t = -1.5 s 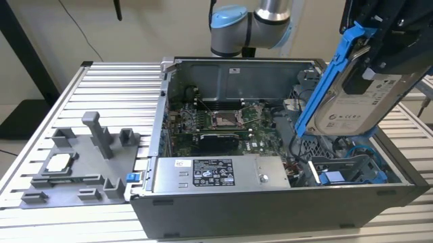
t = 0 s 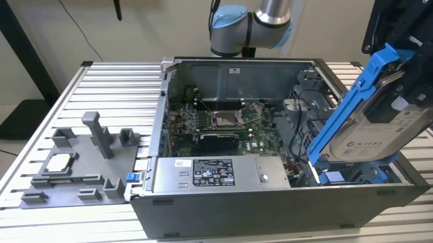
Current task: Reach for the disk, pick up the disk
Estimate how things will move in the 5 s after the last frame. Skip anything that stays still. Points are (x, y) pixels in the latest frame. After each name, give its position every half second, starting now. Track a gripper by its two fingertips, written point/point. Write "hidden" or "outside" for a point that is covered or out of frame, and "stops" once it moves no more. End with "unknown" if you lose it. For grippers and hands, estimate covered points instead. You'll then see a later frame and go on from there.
hard disk in blue caddy: (386, 111) (386, 114) (386, 116) (386, 119) (385, 121) (384, 116) (386, 115) (388, 117) (390, 123) (393, 129) (392, 128)
gripper: (365, 119)/(365, 119) (373, 129)/(373, 129) (383, 140)/(383, 140) (376, 138)/(376, 138) (366, 129)/(366, 129) (366, 124)/(366, 124) (366, 120)/(366, 120) (369, 121)/(369, 121) (371, 127)/(371, 127) (374, 132)/(374, 132) (373, 132)/(373, 132)

